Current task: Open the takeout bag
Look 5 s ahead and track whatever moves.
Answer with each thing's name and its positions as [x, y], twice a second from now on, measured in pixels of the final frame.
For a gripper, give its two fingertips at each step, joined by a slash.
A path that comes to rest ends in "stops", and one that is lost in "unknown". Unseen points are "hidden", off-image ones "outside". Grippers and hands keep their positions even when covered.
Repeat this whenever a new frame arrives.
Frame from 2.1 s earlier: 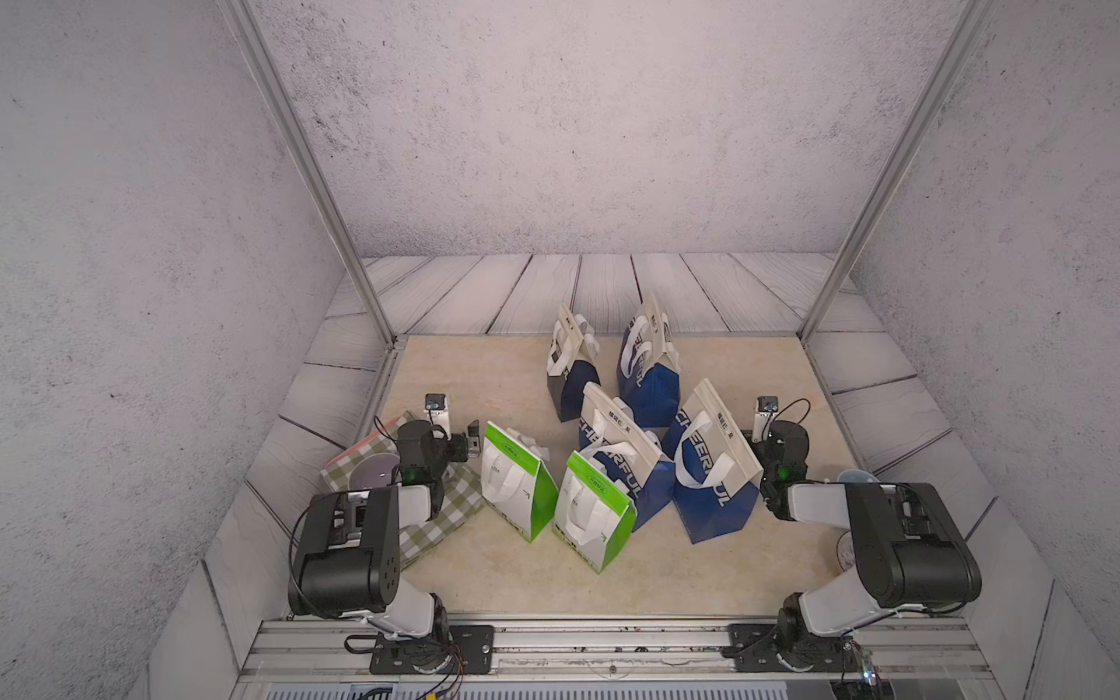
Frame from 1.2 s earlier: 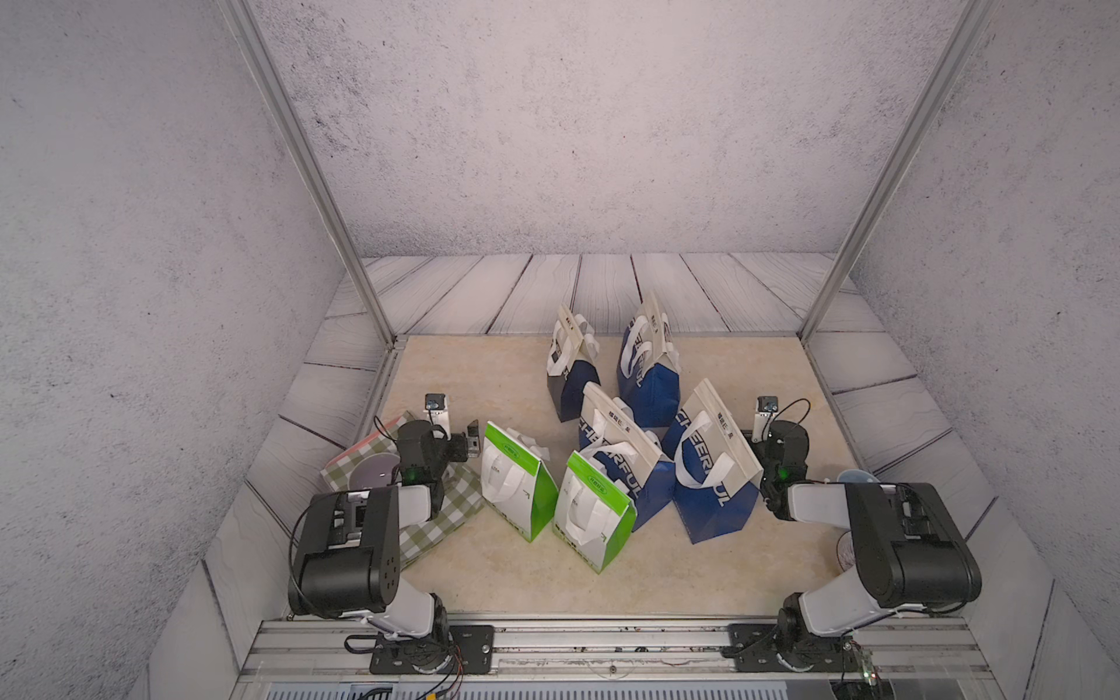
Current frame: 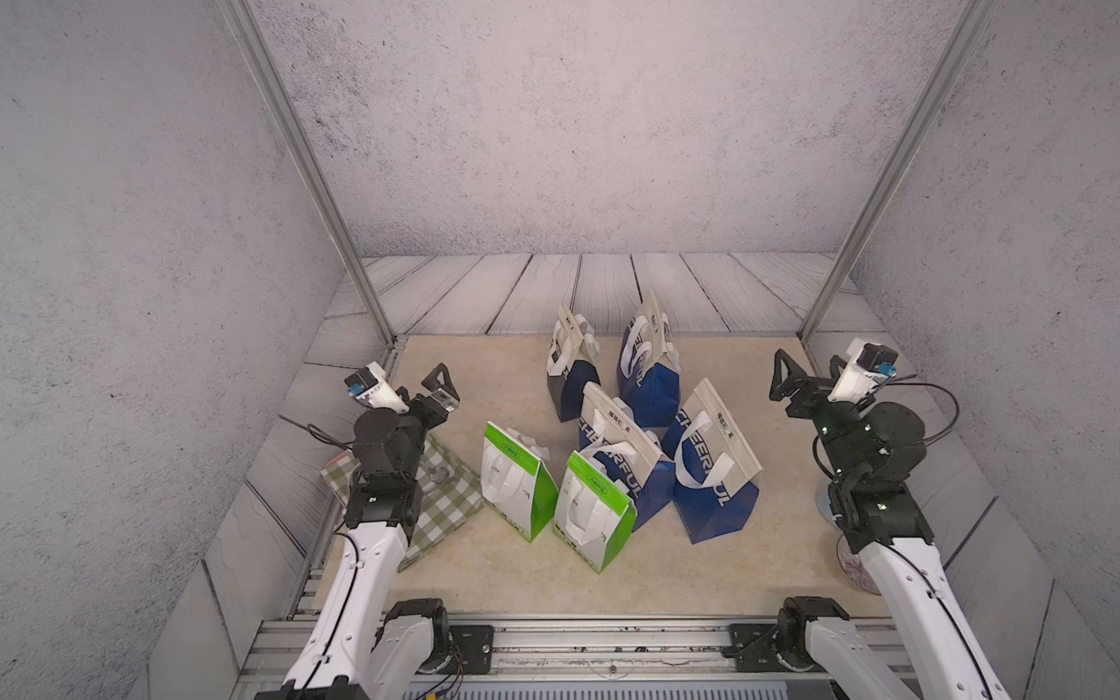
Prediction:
green and white takeout bag: [518, 480] [518, 480] [518, 480] [518, 480] [519, 480] [524, 479] [533, 475] [542, 470] stops
robot's left gripper: [405, 388]/[443, 366] [434, 409]/[472, 406] [450, 463]/[481, 460] [434, 474]/[463, 466] [436, 474]/[465, 466] [460, 461]/[488, 461] [481, 454]/[505, 458] [509, 451]/[531, 457] [524, 464]/[533, 466] stops
robot's right gripper: [778, 352]/[828, 359] [707, 345]/[735, 340] [595, 422]/[618, 401] [519, 446]/[542, 419] [523, 456]/[527, 450] [534, 446]/[534, 445] [547, 437]/[547, 436] [553, 442]/[553, 441] [557, 439]/[557, 438] [546, 437]/[551, 409] [548, 438]/[553, 402]

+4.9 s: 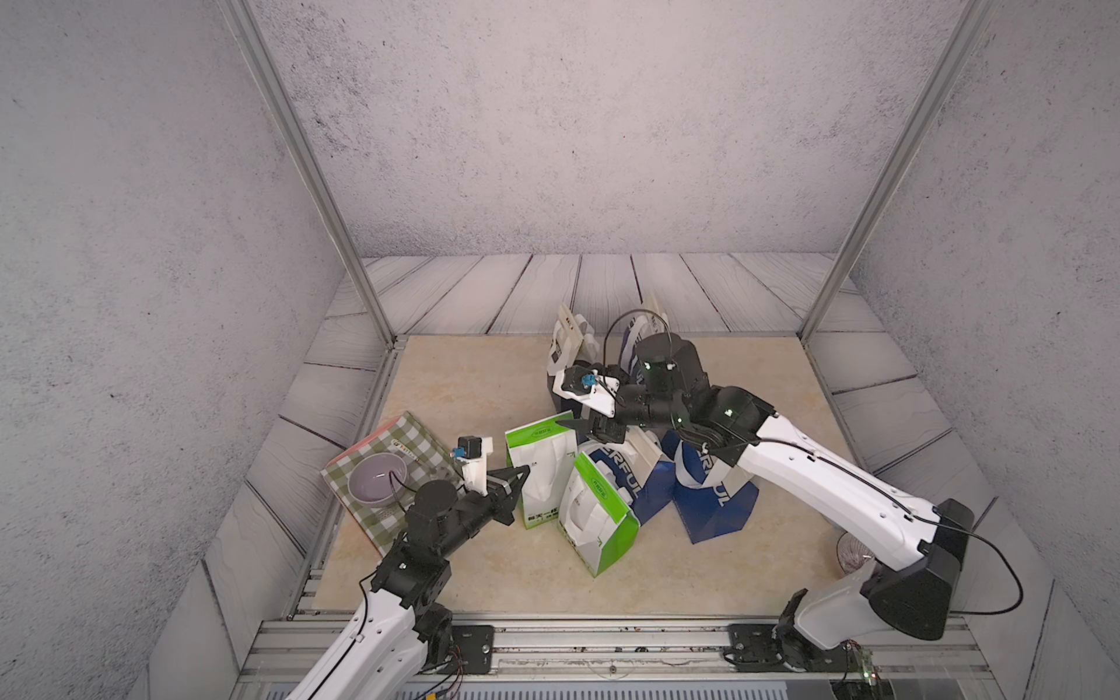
robot's right gripper: [556, 424]/[563, 387] [528, 453]/[528, 429] [517, 442]/[517, 424] [515, 439]/[515, 421] [512, 436]/[512, 429] [508, 430]/[508, 429] [505, 427]/[505, 427] [507, 425]/[507, 425] [509, 401]/[509, 401] [515, 459]/[517, 438] [504, 450]/[506, 427]

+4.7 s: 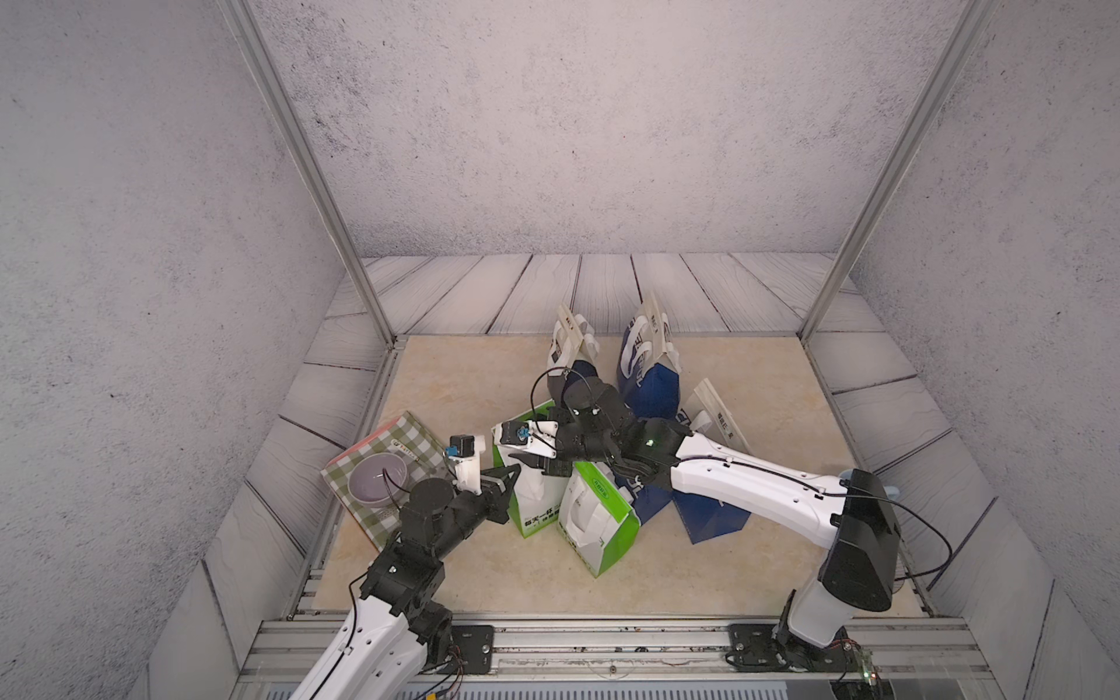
robot's right gripper: [510, 455]/[512, 433] [502, 454]/[503, 433] [498, 442]/[499, 426] [500, 430]/[500, 430] [498, 428]/[498, 427] [500, 426]/[500, 426] [503, 427]/[503, 426] [505, 416]/[505, 416] [508, 420]/[508, 420] [510, 427]/[510, 427] [514, 429]/[514, 429]

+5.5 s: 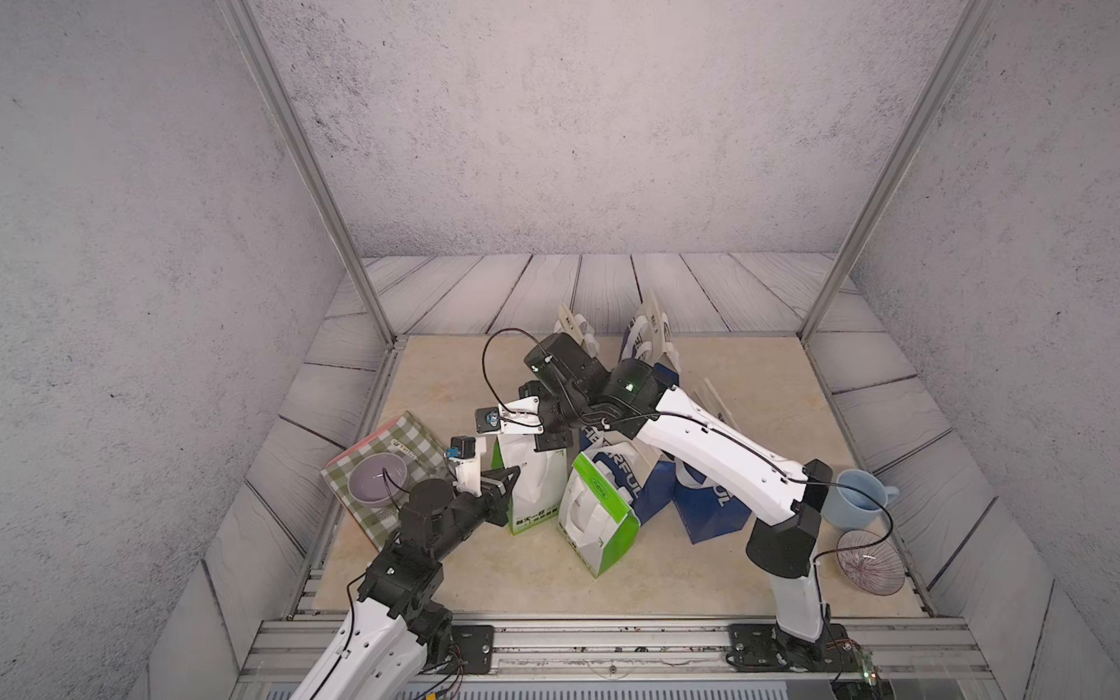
robot's right gripper: [516, 425]/[516, 425] [516, 427]/[515, 427] [526, 439]/[525, 430] [529, 442]/[528, 417] [511, 445]/[511, 422] [500, 448]/[500, 426] [498, 443]/[498, 424] [497, 437]/[498, 425] [495, 432]/[495, 431] [501, 424]/[501, 423] [507, 423]/[507, 422]

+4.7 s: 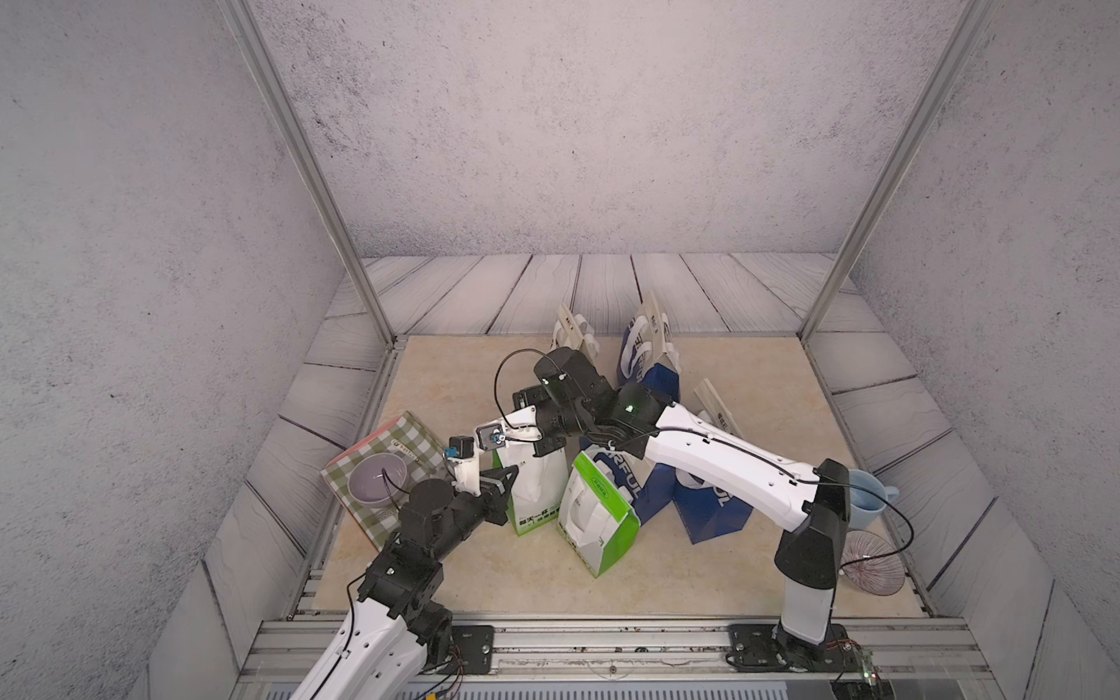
robot's right gripper: [504, 422]/[504, 421] [507, 422]/[507, 422] [513, 434]/[511, 414] [514, 419]/[513, 413] [516, 417]/[516, 417] [522, 419]/[521, 418] [526, 418]/[526, 418] [532, 419]/[531, 419] [523, 418]/[523, 417] stops

